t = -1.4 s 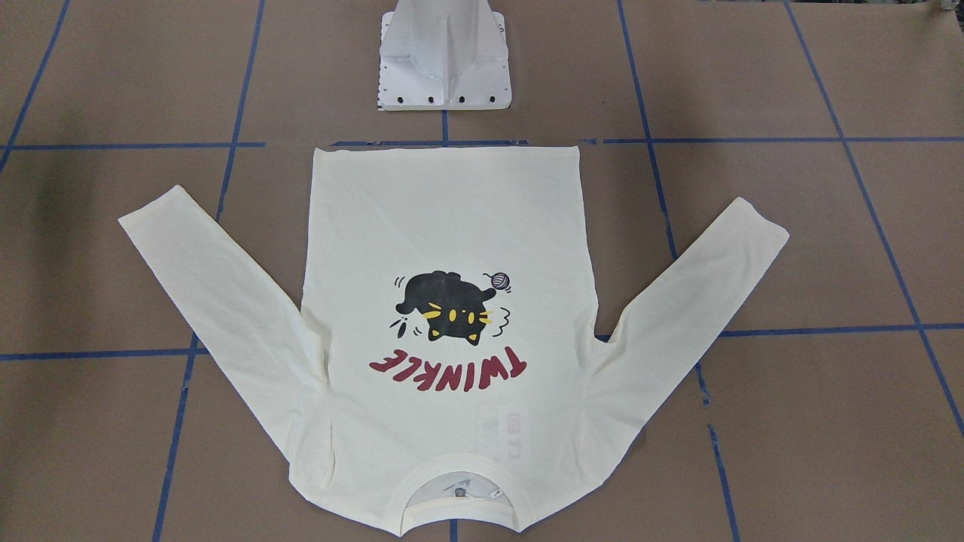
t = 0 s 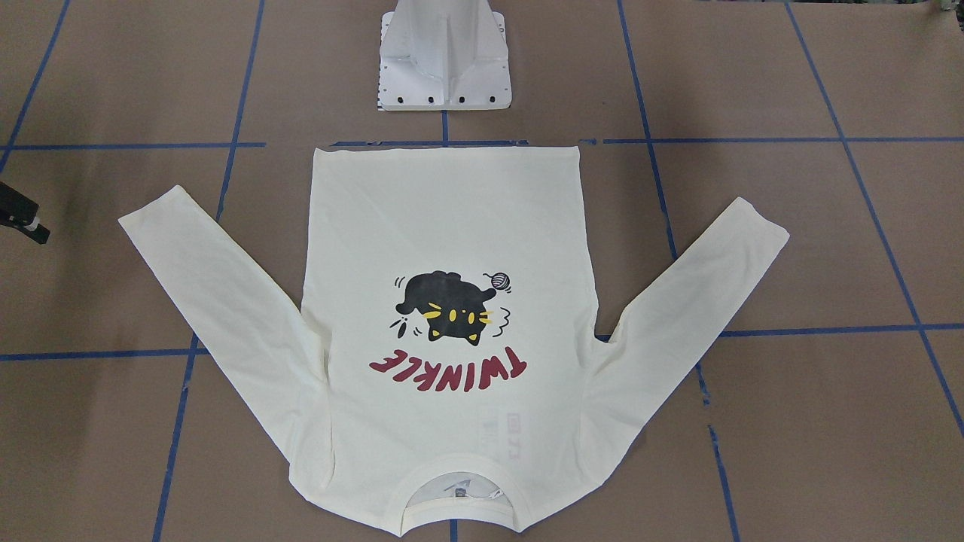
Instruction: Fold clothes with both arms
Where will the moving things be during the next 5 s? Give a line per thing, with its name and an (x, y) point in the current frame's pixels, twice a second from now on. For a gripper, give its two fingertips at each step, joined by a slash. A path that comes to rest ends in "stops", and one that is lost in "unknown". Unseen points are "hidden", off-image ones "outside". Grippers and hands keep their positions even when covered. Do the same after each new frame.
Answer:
cream long-sleeve shirt: (450, 337) (450, 337) (450, 337) (450, 337) (450, 337) (450, 337) (454, 338) (469, 341) (479, 343) stops
robot's left gripper: outside outside/(961, 149) outside/(959, 151) outside/(958, 151) outside/(959, 150) outside/(959, 151) outside/(958, 150) outside/(958, 150) outside/(955, 147) outside/(951, 144) (957, 180)/(907, 154)
robot's right gripper: (41, 240)/outside (116, 219)/(71, 219) (146, 217)/(105, 216) (144, 222)/(104, 218) (147, 224)/(113, 220) (139, 222)/(134, 222) (179, 216)/(178, 216) (330, 248)/(330, 248) (530, 310)/(529, 310) (608, 306)/(576, 299) (465, 323)/(416, 307)

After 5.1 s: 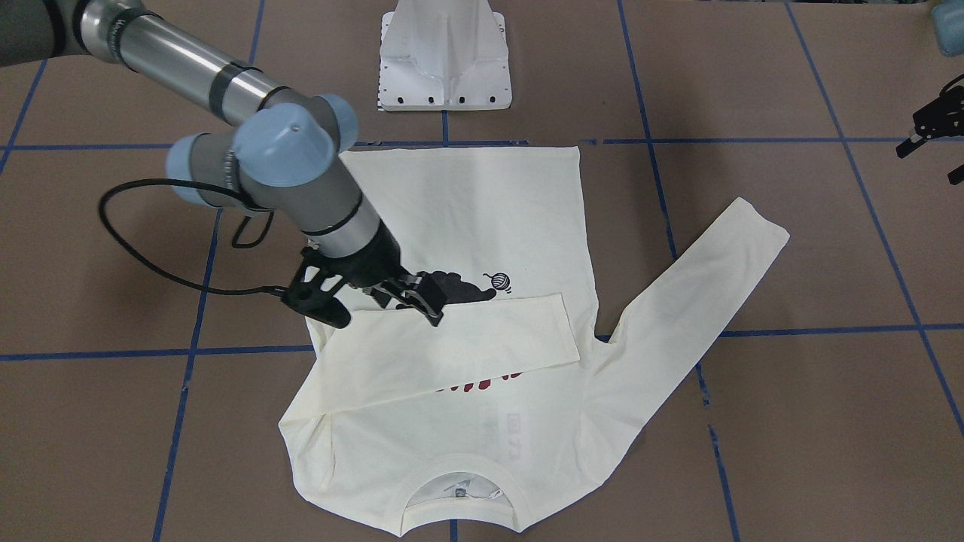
cream long-sleeve shirt: (482, 343) (482, 343) (482, 343) (482, 343) (482, 343) (482, 343) (482, 343) (479, 344) (474, 346) (460, 345) (450, 343)
robot's left gripper: (948, 180)/(899, 156) (913, 176)/(867, 160) (870, 204)/(823, 196) (817, 231)/(776, 226) (798, 232)/(766, 228) (791, 230)/(764, 227) (788, 232)/(768, 230) (764, 234)/(764, 234) (672, 216)/(671, 216) (484, 223)/(483, 222) (366, 271)/(365, 271)
robot's right gripper: (440, 321)/(392, 305) (273, 301)/(227, 293) (164, 298)/(118, 293) (138, 288)/(91, 286) (136, 288)/(90, 286) (135, 291)/(89, 287) (136, 290)/(89, 287) (135, 290)/(89, 287) (130, 286)/(84, 282) (73, 263)/(27, 261) (30, 237)/outside

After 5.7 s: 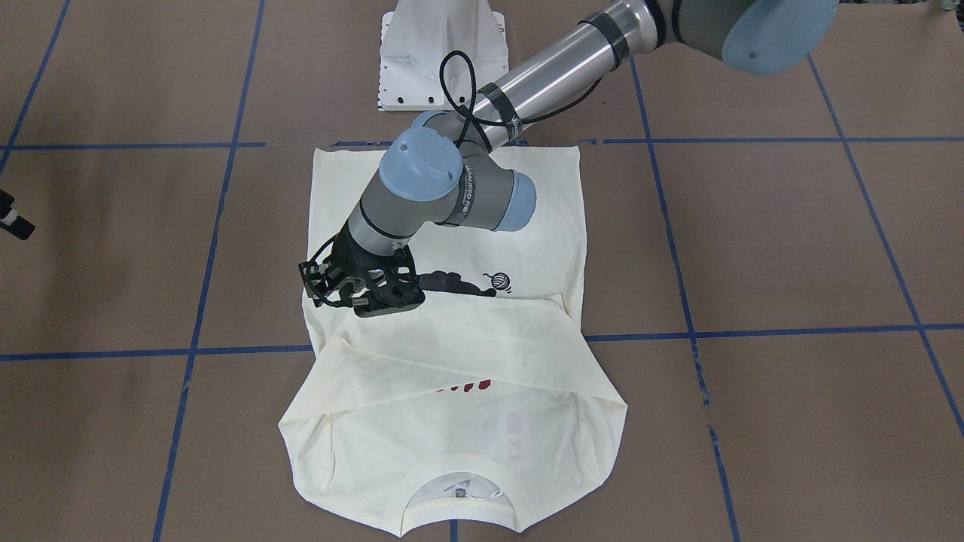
robot's left gripper: (340, 300)/(316, 303) (406, 266)/(384, 270) (516, 232)/(495, 229) (540, 221)/(516, 217) (544, 216)/(519, 210) (543, 215)/(518, 209) (542, 213)/(515, 208) (541, 210)/(513, 203) (550, 197)/(521, 191) (593, 160)/(566, 162) (584, 147)/(560, 153)
robot's right gripper: (30, 235)/outside (129, 243)/(87, 240) (312, 181)/(275, 174) (339, 143)/(307, 132) (333, 151)/(301, 138) (333, 154)/(307, 143) (328, 158)/(310, 151) (330, 157)/(326, 155) (327, 155)/(327, 154) (328, 145)/(328, 145) (329, 143)/(329, 143)

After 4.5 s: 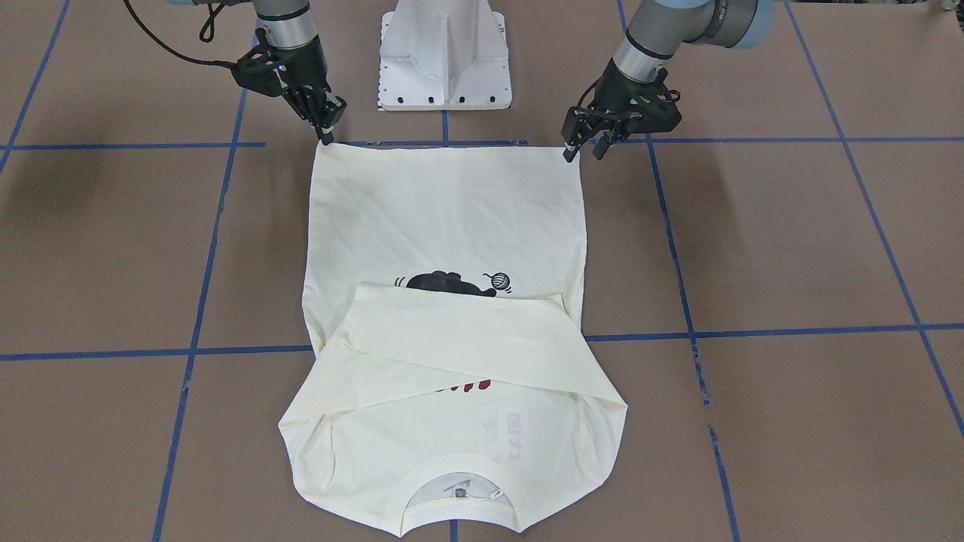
cream long-sleeve shirt: (450, 343) (450, 343) (450, 343) (450, 339) (447, 321) (444, 304) (442, 295) (445, 312) (448, 325) stops
robot's left gripper: (593, 160)/(566, 162) (584, 147)/(560, 153) (571, 152)/(557, 156) (561, 146)/(560, 146) (568, 98)/(567, 99) (553, 79)/(552, 79) (566, 217)/(565, 217) (594, 321)/(592, 321) (604, 352)/(603, 352) (609, 359)/(608, 359) (611, 359)/(610, 359)
robot's right gripper: (328, 145)/(328, 145) (329, 143)/(329, 143) (328, 143)/(328, 143) (328, 143)/(327, 143) (326, 97)/(326, 97) (307, 67)/(307, 67) (300, 180)/(299, 180) (298, 299)/(297, 298) (294, 347)/(293, 347) (293, 364)/(292, 364) (293, 376)/(292, 376)

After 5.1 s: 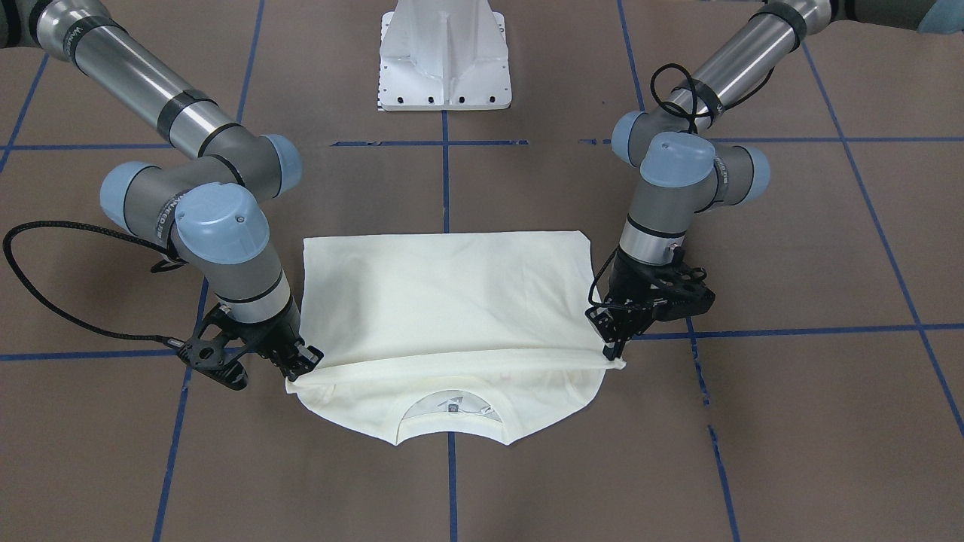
cream long-sleeve shirt: (447, 330) (448, 330) (450, 331) (450, 331) (450, 331) (448, 328) (414, 290) (379, 251) (355, 223) (350, 214) (349, 214)
robot's left gripper: (611, 359)/(610, 359) (624, 357)/(606, 361) (635, 344)/(617, 347) (637, 342)/(618, 344) (641, 338)/(621, 341) (649, 334)/(629, 337) (646, 333)/(626, 336) (634, 324)/(614, 326) (605, 293)/(586, 294) (536, 220)/(516, 221) (497, 191)/(476, 196)
robot's right gripper: (294, 376)/(293, 376) (311, 356)/(277, 342) (306, 262)/(263, 248) (319, 247)/(283, 232) (323, 247)/(291, 233) (316, 246)/(308, 242) (310, 239)/(309, 239) (281, 152)/(280, 152) (279, 68)/(278, 68) (290, 84)/(270, 78) (311, 176)/(272, 165)

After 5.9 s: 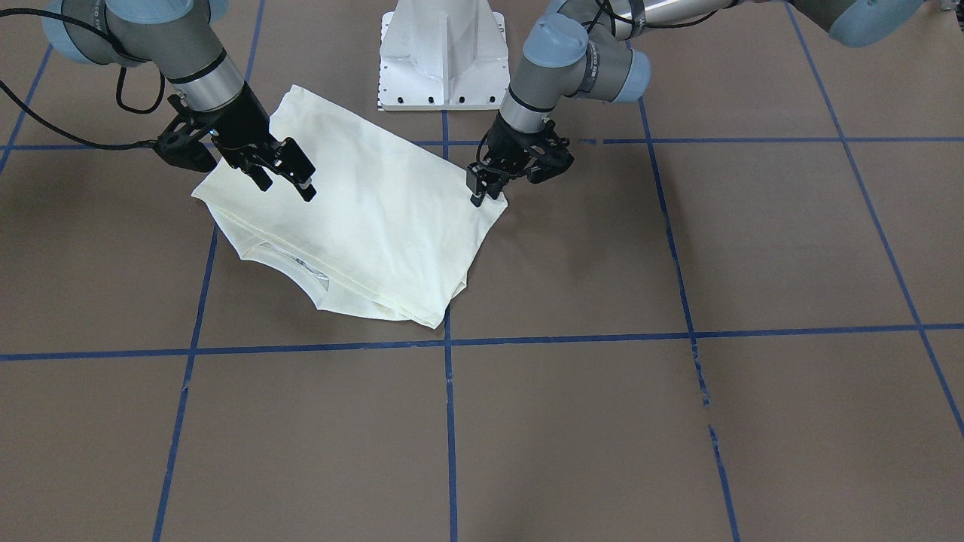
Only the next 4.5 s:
cream long-sleeve shirt: (349, 214) (349, 214) (349, 214) (349, 214) (349, 214) (349, 214) (370, 223) (396, 235) (429, 272) (462, 312)
robot's left gripper: (490, 199)/(472, 206) (492, 198)/(477, 204) (503, 195)/(486, 203) (504, 193)/(487, 201) (505, 194)/(489, 202) (503, 194)/(493, 199) (496, 194)/(495, 194) (535, 237)/(535, 238) (564, 390)/(563, 390) (576, 397)/(559, 402)
robot's right gripper: (311, 199)/(271, 190) (313, 201)/(273, 192) (316, 204)/(276, 195) (316, 204)/(276, 195) (316, 205)/(276, 195) (317, 204)/(277, 195) (317, 204)/(277, 194) (315, 205)/(275, 195) (323, 203)/(283, 194) (383, 210)/(344, 199)

